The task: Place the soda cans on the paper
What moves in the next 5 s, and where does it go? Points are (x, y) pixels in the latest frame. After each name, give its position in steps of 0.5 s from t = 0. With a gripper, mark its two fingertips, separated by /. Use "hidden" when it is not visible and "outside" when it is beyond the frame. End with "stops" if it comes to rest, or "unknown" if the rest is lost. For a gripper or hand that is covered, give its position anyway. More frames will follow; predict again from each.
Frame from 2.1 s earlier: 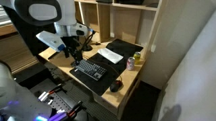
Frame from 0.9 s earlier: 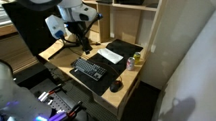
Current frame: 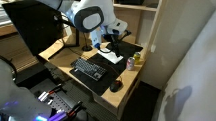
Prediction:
gripper: (119, 56)/(115, 47) (128, 58)/(122, 51) (130, 59)/(124, 52) (127, 59)/(120, 53) (136, 63)/(128, 58) (133, 61)/(126, 55) (134, 64)/(128, 57) (136, 65)/(129, 58) (136, 64)/(130, 58) stops

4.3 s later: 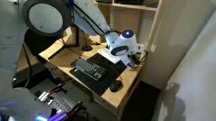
pink soda can: (131, 64) (130, 61) (128, 58) (124, 51) (115, 41) (111, 39) (110, 38) (105, 36) (100, 36) (107, 44) (109, 46)
gripper: (136, 64)/(130, 57) (136, 63)/(131, 58) (135, 62)/(131, 58) (129, 49)/(124, 44) (118, 35)/(112, 32) (115, 36)/(109, 33) (114, 35)/(108, 32) (110, 33)/(104, 31) (102, 29)/(96, 27) (112, 41)/(106, 39) (111, 43)/(106, 40)

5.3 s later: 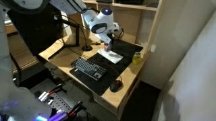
pink soda can: (108, 46) (109, 46) (110, 45) (106, 47) (104, 48) (104, 48) (104, 49) (106, 49) (106, 50) (105, 51) (104, 51)
gripper: (111, 43)/(106, 40) (111, 44)/(106, 41) (114, 43)/(109, 40) (110, 45)/(105, 42) (109, 44)/(104, 42) (107, 46)/(102, 43) (107, 45)/(102, 43) (110, 42)/(105, 40) (108, 48)/(103, 47) (108, 49)/(103, 47) (106, 49)/(101, 46)

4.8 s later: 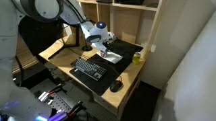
gripper: (107, 49)/(102, 47) (106, 48)/(101, 46) (107, 47)/(102, 45) (108, 49)/(102, 46) (111, 48)/(104, 45) (118, 45)/(109, 42) (121, 42)/(112, 37) (137, 54)/(130, 49) (144, 58)/(137, 52) (139, 57)/(136, 50) (137, 57)/(135, 50)

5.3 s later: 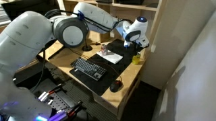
yellow soda can: (136, 58) (136, 58) (136, 58) (136, 58) (137, 55) (139, 47) (135, 49) (120, 43) (114, 46) (114, 50) (113, 53)
gripper: (135, 56)/(136, 48) (136, 57)/(138, 50) (136, 58)/(139, 52) (136, 58)/(138, 54) (138, 54)/(138, 50) (140, 48)/(138, 43) (137, 51)/(135, 45) (121, 42)/(118, 37) (117, 47)/(112, 43) (114, 53)/(109, 49) (115, 53)/(110, 50)

